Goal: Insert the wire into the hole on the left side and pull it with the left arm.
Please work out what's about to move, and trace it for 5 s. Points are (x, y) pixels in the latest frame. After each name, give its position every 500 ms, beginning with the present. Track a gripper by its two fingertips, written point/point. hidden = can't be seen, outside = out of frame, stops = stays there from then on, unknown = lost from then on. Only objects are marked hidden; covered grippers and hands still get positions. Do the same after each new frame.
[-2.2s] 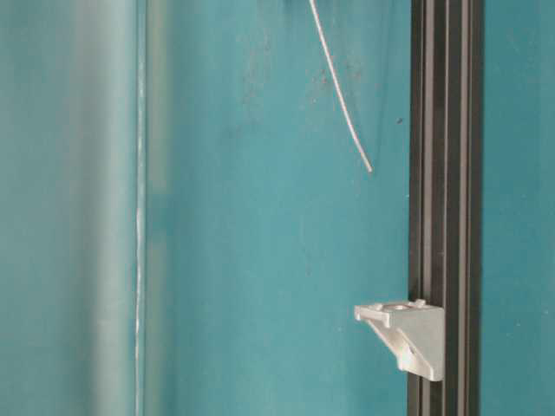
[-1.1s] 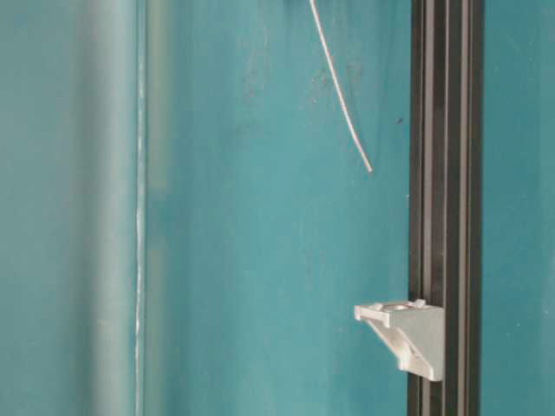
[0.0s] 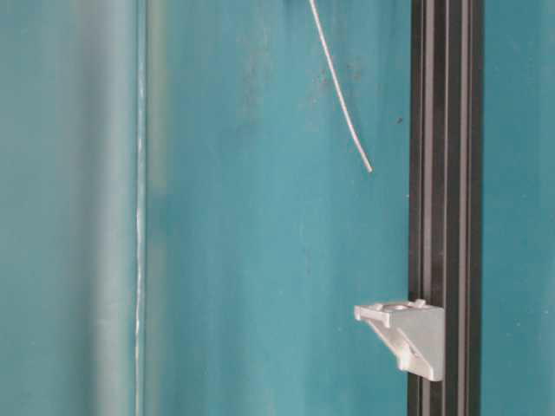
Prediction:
white wire: (337, 87) (337, 87) (337, 87) (337, 87) (337, 87) (337, 87) (326, 89) (324, 90) (282, 87) (228, 83) (178, 70)
right gripper: outside outside (185, 57)/(220, 36) (241, 75)/(282, 57) (281, 89)/(328, 75) (295, 92)/(343, 79) (310, 91)/(332, 83) (320, 89)/(327, 86) (279, 81)/(285, 78) (223, 70)/(230, 67) (172, 35)/(179, 33)

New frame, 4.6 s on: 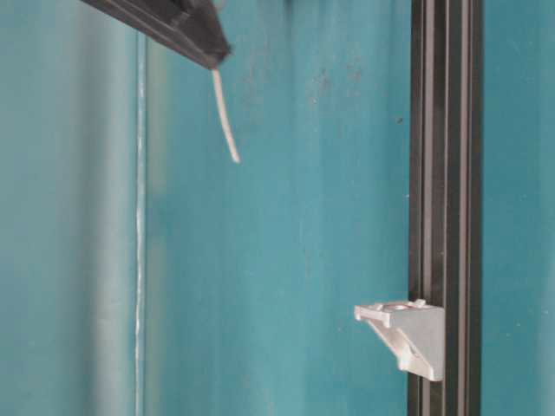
white wire: (217, 82) (168, 66) (172, 58) (259, 62) (315, 78) (372, 95) (406, 117) (408, 120) (412, 135) (416, 151) (419, 164)
right gripper: (212, 68)/(219, 65) (162, 26)/(168, 25) (132, 1)/(138, 0) outside outside (374, 63)/(382, 62) (404, 106)/(413, 104) (404, 110)/(414, 108) (406, 134)/(416, 133) (409, 159)/(418, 158) (410, 182)/(419, 181)
left gripper: outside outside outside outside outside (296, 391)/(308, 396) (320, 381)/(333, 387) (335, 381)/(348, 388) stops

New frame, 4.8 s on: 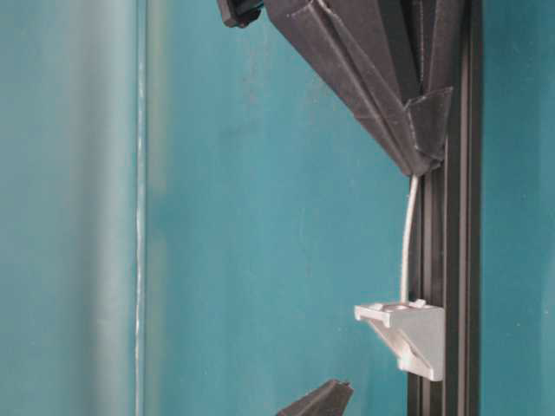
white wire: (419, 160) (420, 169) (422, 178) (423, 186) (425, 199) (427, 212) stops
right gripper: (410, 174)/(420, 173) (409, 195)/(419, 194) (408, 215)/(417, 214) (407, 235)/(416, 235) (405, 264)/(415, 264) (403, 294)/(414, 294) (402, 300)/(414, 301) stops
left gripper: (335, 381)/(349, 387) (334, 380)/(348, 387) (334, 379)/(347, 386) (333, 378)/(347, 385) (332, 376)/(346, 383) (330, 374)/(345, 381) (339, 364)/(353, 371) (345, 359)/(360, 367) (347, 360)/(361, 367) (375, 372)/(399, 384) (388, 377)/(412, 389)

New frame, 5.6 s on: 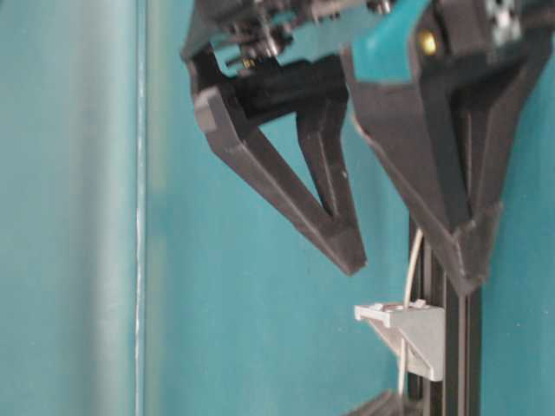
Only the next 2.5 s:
white wire: (428, 211) (434, 199) (441, 200) (447, 201) (451, 216) (448, 224)
right gripper: (356, 270)/(468, 289) (346, 247)/(454, 261) (346, 245)/(455, 258) (347, 243)/(456, 256) (316, 224)/(417, 231) (274, 189)/(366, 188)

